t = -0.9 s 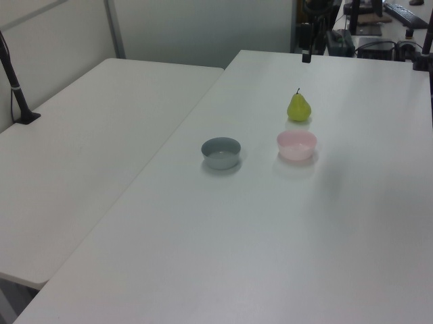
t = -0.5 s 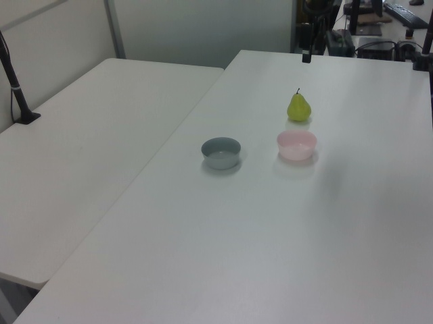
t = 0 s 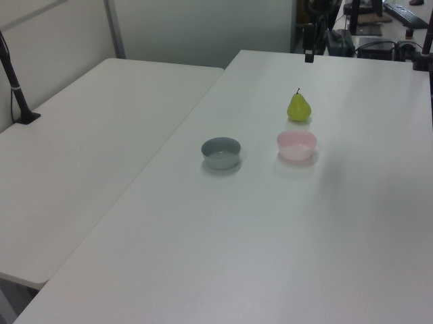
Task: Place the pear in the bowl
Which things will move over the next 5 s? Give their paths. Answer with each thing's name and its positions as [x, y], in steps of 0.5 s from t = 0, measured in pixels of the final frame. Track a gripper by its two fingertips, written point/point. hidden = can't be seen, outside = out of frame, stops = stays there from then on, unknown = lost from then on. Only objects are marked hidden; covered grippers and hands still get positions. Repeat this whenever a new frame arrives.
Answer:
green pear: [299, 109] [299, 109] [299, 109] [299, 109] [299, 109] [299, 108] [302, 87] [305, 65] [298, 74] [297, 96] [300, 116]
gripper: [318, 50]/[309, 62] [318, 54]/[312, 66] [316, 77]/[310, 89] [310, 93]/[303, 106] [305, 102]/[298, 115] [301, 107]/[296, 117] [303, 92]/[297, 102] [309, 61]/[304, 71] [300, 74]/[296, 85] [297, 98]/[294, 110] [301, 116]/[298, 129]

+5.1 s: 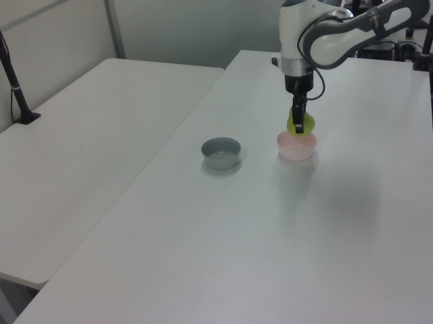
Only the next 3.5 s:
green pear: [300, 122] [300, 130] [298, 133] [298, 135] [304, 139] stops
gripper: [302, 120]/[300, 133] [301, 128]/[299, 141] [298, 131]/[297, 144] [299, 133]/[297, 146] [298, 129]/[296, 145] [296, 112]/[293, 128] [306, 78]/[301, 93] [317, 50]/[311, 64]

